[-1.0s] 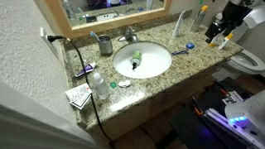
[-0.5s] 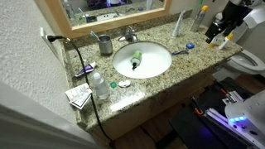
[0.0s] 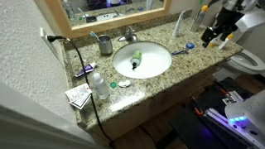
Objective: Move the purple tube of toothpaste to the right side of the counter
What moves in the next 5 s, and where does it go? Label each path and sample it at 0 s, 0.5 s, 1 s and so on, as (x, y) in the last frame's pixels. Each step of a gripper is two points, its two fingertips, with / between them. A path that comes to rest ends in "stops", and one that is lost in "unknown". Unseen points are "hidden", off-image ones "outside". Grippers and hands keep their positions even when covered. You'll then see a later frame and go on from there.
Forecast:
gripper: (221, 40)/(205, 46) (189, 53)/(174, 59) (185, 58)/(170, 63) (170, 60)/(153, 63) (152, 68)/(133, 67) (148, 70)/(129, 68) (122, 68)/(106, 61) (115, 68)/(100, 60) (97, 66)/(85, 55) (100, 68)/(91, 57) (97, 69)/(90, 58)

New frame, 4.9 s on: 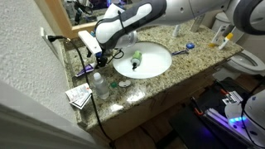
purple toothpaste tube: (87, 70) (86, 69) (86, 69) (94, 66) (111, 58) (130, 48) (150, 39) (171, 29) (179, 30) (176, 35) (174, 38)
gripper: (97, 68)/(89, 58) (97, 69)/(90, 60) (94, 68)/(91, 64) (100, 65)/(97, 61) (117, 56)/(113, 52) (139, 45)/(137, 41) (148, 42)/(146, 38) (183, 27)/(183, 23) (186, 29)/(186, 25) (181, 36)/(182, 33) (176, 45)/(177, 40)

